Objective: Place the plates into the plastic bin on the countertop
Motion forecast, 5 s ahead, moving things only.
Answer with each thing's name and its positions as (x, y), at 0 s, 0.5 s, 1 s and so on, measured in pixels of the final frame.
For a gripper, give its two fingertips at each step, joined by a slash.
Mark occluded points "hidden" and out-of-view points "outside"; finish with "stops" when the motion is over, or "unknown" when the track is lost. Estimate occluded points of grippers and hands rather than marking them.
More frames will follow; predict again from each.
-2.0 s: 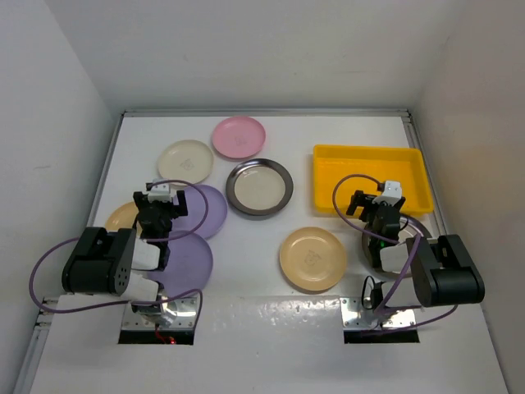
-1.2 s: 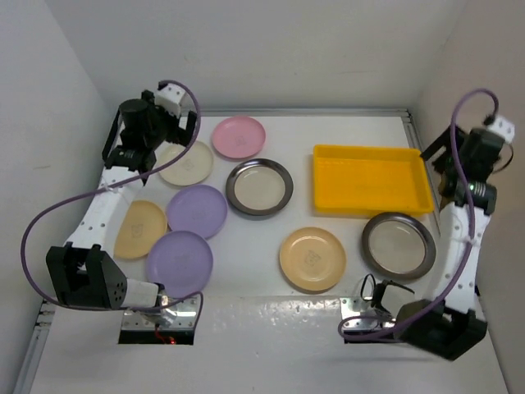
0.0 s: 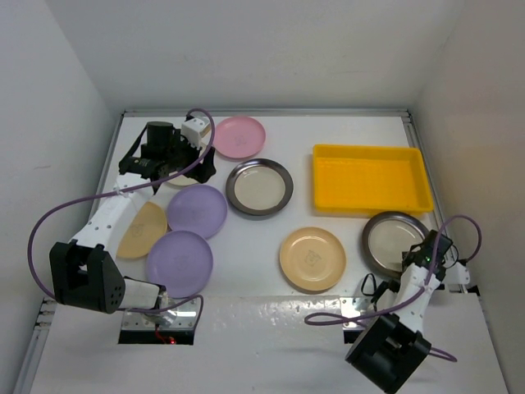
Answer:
metal-rimmed plate: (399, 245) (411, 234) (426, 226) (404, 192) (357, 170) (360, 171) stops
yellow plastic bin: (372, 179) (371, 170) stops
robot's left gripper: (197, 159)/(216, 170) (197, 158)/(216, 170) (197, 158)/(216, 170) (200, 161)/(216, 170) (216, 155)/(227, 160) (217, 164)/(230, 169) (193, 154)/(208, 159) (194, 161)/(208, 165) (192, 162)/(206, 167) (191, 165)/(206, 169) (170, 136)/(191, 140)
robot's right gripper: (408, 263)/(409, 280) (414, 259)/(414, 262) (452, 249)/(452, 251) (425, 181)/(426, 183) (381, 171)/(382, 173) (375, 159)/(397, 174) (308, 160)/(324, 162) (317, 184)/(322, 185) (316, 173)/(319, 174) (309, 180)/(328, 179) (277, 164)/(294, 165)

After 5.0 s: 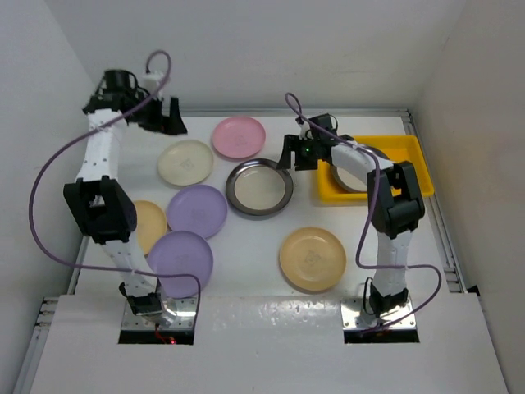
metal-rimmed plate: (259, 187) (257, 187) (296, 163) (356, 136) (363, 162) (359, 165) stops
cream plate: (185, 163) (185, 163) (185, 163) (185, 163) (185, 163) (185, 163) (185, 146) (202, 123) (245, 148) (270, 150) (331, 150)
robot's left gripper: (165, 127)/(186, 132) (132, 118)/(157, 124) (130, 130)/(154, 134) (141, 155)/(165, 154) (144, 163)/(167, 161) (155, 168)/(167, 166) (162, 160)/(162, 160) (186, 103)/(186, 103) (217, 131)/(217, 131) (208, 128)/(229, 136) (175, 129)/(199, 134)
robot's right gripper: (278, 167)/(295, 168) (279, 188)/(289, 189) (286, 171)/(287, 172) (386, 151)/(387, 152) (383, 167)/(389, 176) (379, 168)/(400, 180) (357, 146)/(373, 150) (251, 133)/(272, 131) (264, 143)/(277, 144) (294, 154)/(295, 154) (381, 173)/(381, 174)

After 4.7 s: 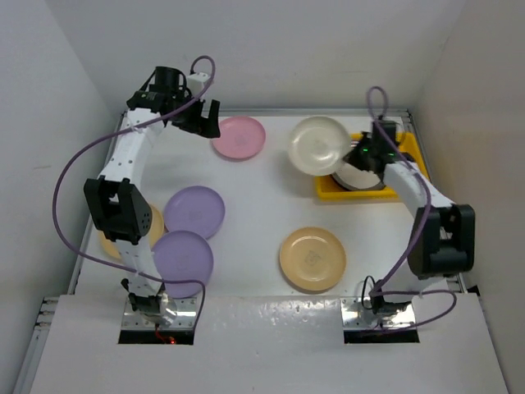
cream plate: (319, 145) (339, 154) (359, 162) (359, 163) (359, 163) hidden hidden (359, 163) stops
tan plate: (313, 259) (313, 259) (313, 259) (311, 258) (298, 226) (342, 174) (359, 162) stops
pink plate: (239, 137) (239, 137) (239, 137) (239, 137) (239, 137) (239, 137) (239, 137) (239, 137) (241, 145) (249, 157) (256, 163)
robot's left gripper: (196, 126)/(219, 134) (177, 131)/(201, 136) (171, 131)/(196, 137) (149, 145)/(177, 152) (140, 151)/(170, 157) (142, 153)/(170, 158) (154, 155)/(178, 158) (204, 137)/(226, 141) (222, 142)/(222, 142) (231, 121)/(231, 121) (243, 136)/(243, 136)
robot's right gripper: (344, 158)/(345, 159) (380, 174)/(381, 175) (368, 159)/(389, 168) (333, 257)/(354, 261) (325, 243)/(326, 243) (380, 170)/(380, 171) (383, 173)/(384, 175) (374, 164)/(392, 178) (365, 144)/(386, 153) (279, 143)/(301, 141) (282, 161)/(283, 161)

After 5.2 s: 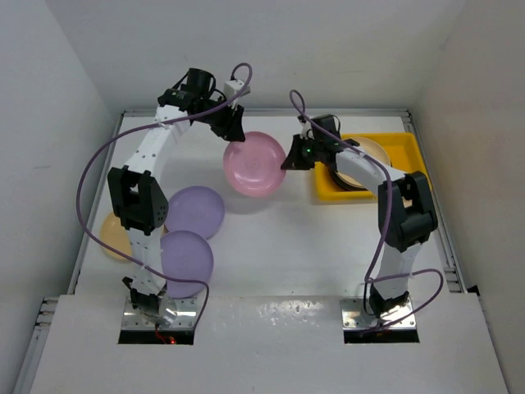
pink plate: (255, 164) (328, 142) (370, 155) (362, 160) (362, 160) (362, 160) (362, 160) (362, 160) (362, 160) (362, 160) hidden
purple plate: (180, 263) (180, 263) (180, 263) (180, 263) (198, 238) (242, 180) (266, 166) (283, 153) (362, 149) (362, 159) (362, 159)
purple plate: (194, 213) (194, 213) (194, 213) (194, 213) (199, 206) (199, 207) (199, 207) (199, 207) (199, 207) (199, 207) (207, 197)
robot's left gripper: (240, 134)/(246, 140) (222, 142)/(236, 157) (197, 184)/(205, 202) (178, 219)/(182, 236) (181, 226)/(181, 226) (221, 159)/(221, 159) (243, 155)/(243, 155) (227, 143)/(244, 154) (190, 164)/(209, 174) (169, 177)/(189, 188) (182, 197)/(182, 197)
robot's right gripper: (284, 166)/(285, 166) (354, 159)/(354, 159) (392, 177)/(393, 177) (382, 166)/(393, 176) (386, 160)/(399, 170) (329, 148)/(350, 151) (282, 159)/(296, 157) (307, 157)/(308, 158) (384, 167)/(385, 168) (378, 161)/(398, 176) (330, 155)/(354, 158)

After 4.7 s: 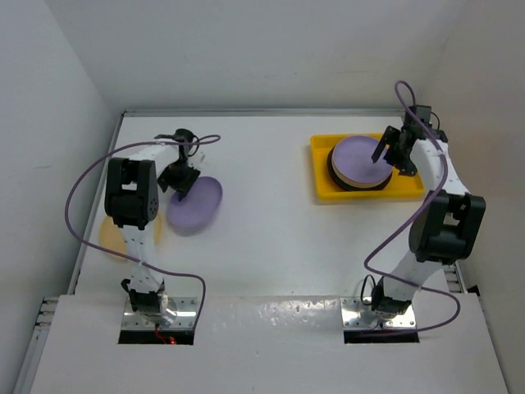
purple plate: (194, 204) (216, 193) (237, 183) (253, 166) (279, 135) (333, 134) (359, 155) stops
tan plate: (131, 230) (131, 230) (131, 230) (131, 230) (131, 230) (131, 230) (131, 230) (152, 220) (209, 179) (242, 164) (288, 160)
robot's left gripper: (168, 192)/(181, 199) (195, 185)/(195, 185) (220, 159)/(220, 159) (223, 160)/(223, 160) (187, 146)/(210, 157) (100, 206)/(129, 205) (98, 235)/(126, 233) (122, 227)/(122, 227) (199, 153)/(199, 153) (209, 152)/(209, 152) (184, 146)/(206, 154)
robot's right gripper: (376, 161)/(399, 172) (290, 164)/(311, 163) (256, 179)/(274, 178) (260, 182)/(263, 182) (296, 156)/(297, 156) (380, 169)/(380, 169) (374, 168)/(387, 184) (360, 149)/(380, 157) (255, 162)/(275, 158) (262, 163)/(262, 163) (359, 144)/(359, 144)

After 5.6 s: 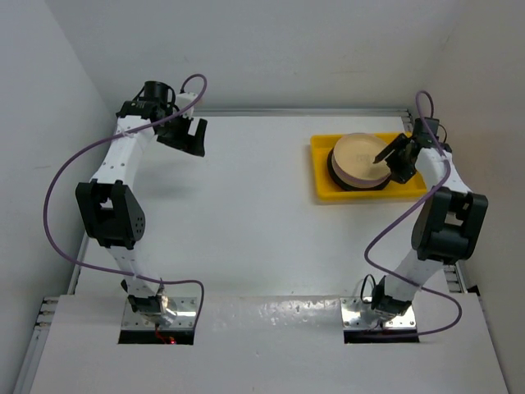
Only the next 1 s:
robot's left gripper: (182, 146)/(204, 154) (180, 149)/(202, 158) (182, 182)/(204, 193)
robot's right gripper: (376, 163)/(389, 177) (391, 169)/(414, 190) (376, 232)/(394, 258)

